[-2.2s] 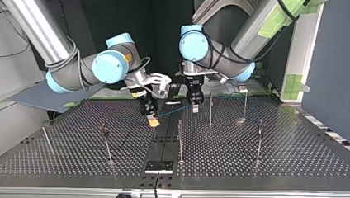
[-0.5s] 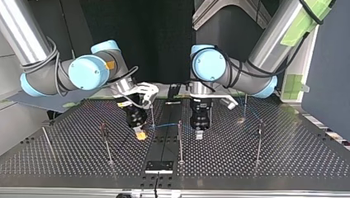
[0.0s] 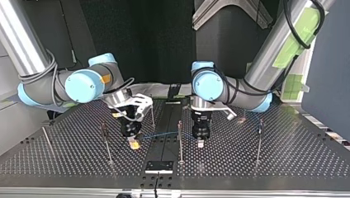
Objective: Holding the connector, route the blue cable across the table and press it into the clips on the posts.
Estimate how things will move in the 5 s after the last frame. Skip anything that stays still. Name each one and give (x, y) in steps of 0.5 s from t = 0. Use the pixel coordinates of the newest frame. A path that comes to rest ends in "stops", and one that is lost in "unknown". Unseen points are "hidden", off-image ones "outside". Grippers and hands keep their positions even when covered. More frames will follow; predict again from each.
robot's left gripper: (201, 146) (201, 148) (201, 141) (196, 128) (191, 118) (175, 109) (164, 107) (162, 112) (165, 124) (163, 142) (162, 150)
robot's right gripper: (138, 140) (136, 142) (136, 141) (133, 141) (130, 140) (129, 138) (127, 139) stops

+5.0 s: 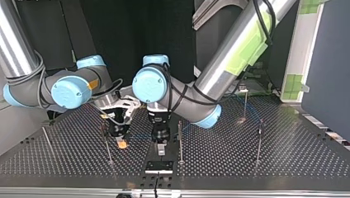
robot's left gripper: (162, 150) (164, 145) (164, 145) (165, 143) (168, 133) (170, 125) (171, 115) (170, 105) (167, 93) (169, 83) (168, 91)
robot's right gripper: (126, 140) (126, 140) (126, 140) (126, 139) (131, 130) (131, 124) (130, 114) (133, 103) (133, 95) (130, 93) (128, 95)

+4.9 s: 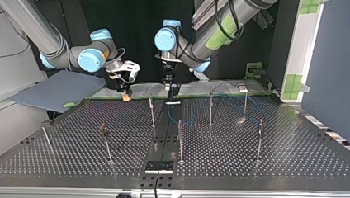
blue cable with connector: (198, 105) (197, 106) (196, 107) (195, 108) (194, 109) (194, 109) stops
robot's left gripper: (168, 89) (168, 92) (166, 102) (165, 113) (162, 109) (165, 111) (167, 113) (167, 110) (165, 105) (164, 98) (161, 98)
robot's right gripper: (128, 95) (127, 97) (123, 100) (117, 106) (116, 105) (113, 107) (113, 108) (113, 108) (113, 108) (111, 109) (107, 113)

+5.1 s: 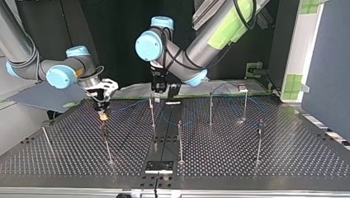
robot's left gripper: (159, 98) (147, 92) (140, 90) (139, 90) (136, 97) (130, 102) (129, 108) (130, 107) (131, 106) (130, 107) (128, 109)
robot's right gripper: (107, 113) (104, 114) (102, 110) (97, 109) (98, 109) (97, 109) (97, 109) (97, 109) (97, 110) (97, 112) (90, 119)

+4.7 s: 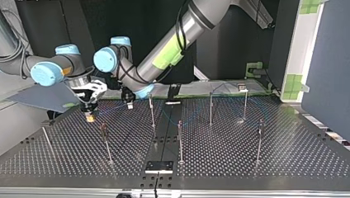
robot's left gripper: (131, 108) (127, 109) (122, 107) (123, 103) (123, 106) (121, 113) (118, 117) (121, 120) (124, 127) (129, 129) (125, 126)
robot's right gripper: (94, 115) (88, 121) (87, 122) (86, 123) (85, 126) (76, 132) (80, 129) (83, 129) (83, 131) stops

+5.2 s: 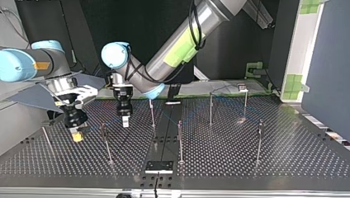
robot's left gripper: (126, 124) (127, 119) (119, 109) (124, 108) (139, 101) (141, 97) (150, 92) (161, 79) (167, 70) (174, 63) (181, 56)
robot's right gripper: (83, 134) (83, 133) (84, 133) (85, 133) (86, 132) (87, 132) stops

